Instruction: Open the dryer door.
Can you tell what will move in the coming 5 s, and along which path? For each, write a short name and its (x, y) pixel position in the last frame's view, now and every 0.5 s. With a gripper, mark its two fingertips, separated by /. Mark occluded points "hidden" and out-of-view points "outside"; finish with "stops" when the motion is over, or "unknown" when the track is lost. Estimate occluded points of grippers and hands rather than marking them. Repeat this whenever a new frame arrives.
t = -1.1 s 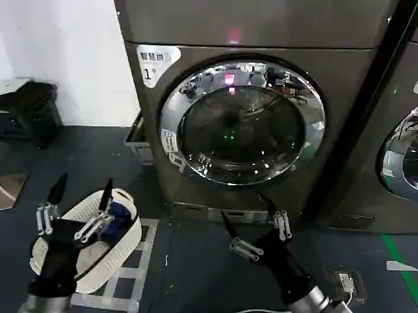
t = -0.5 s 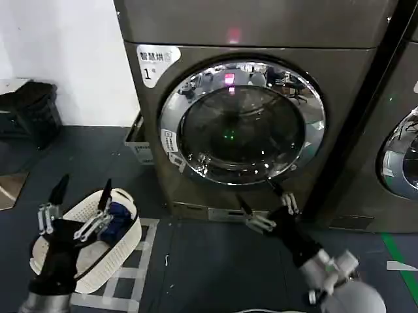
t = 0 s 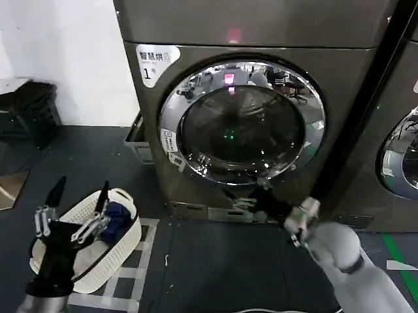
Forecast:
round chrome-rimmed glass dryer door: (242, 123) (242, 123) (242, 123) (242, 123) (242, 125) (240, 132) (240, 144) (246, 157) (265, 169) (293, 183) (321, 197)
left gripper: (65, 176)/(107, 181) (68, 179)/(110, 184) (68, 179)/(110, 183) (69, 178)/(110, 183) (72, 179)/(112, 183) (73, 173)/(108, 177) (100, 162)/(127, 170) (146, 161)/(163, 178) (190, 169)/(202, 193) (229, 181)/(239, 208) (268, 193)/(276, 223)
right gripper: (222, 190)/(245, 171) (195, 172)/(213, 155) (175, 160)/(192, 143) (164, 160)/(182, 143) (163, 163)/(180, 147) (172, 192)/(182, 169) (194, 225)/(195, 196) (221, 239)/(221, 204) outside outside outside

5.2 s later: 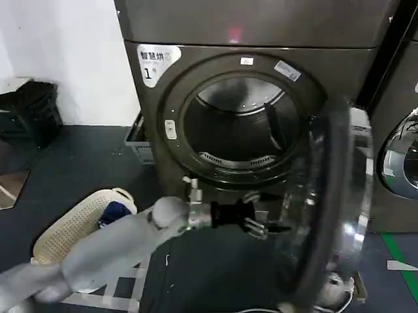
round chrome-rimmed glass dryer door: (332, 202) (365, 202) (391, 195) (400, 178) (399, 174) stops
left gripper: (283, 198)/(291, 229) (316, 194)/(323, 227) (339, 187)/(347, 220) (341, 168)/(353, 199) (284, 150)/(300, 178) (201, 152)/(217, 175) (147, 175)/(159, 200) (93, 198)/(100, 224) (78, 207)/(84, 234) (71, 217)/(71, 245) (68, 218)/(67, 246)

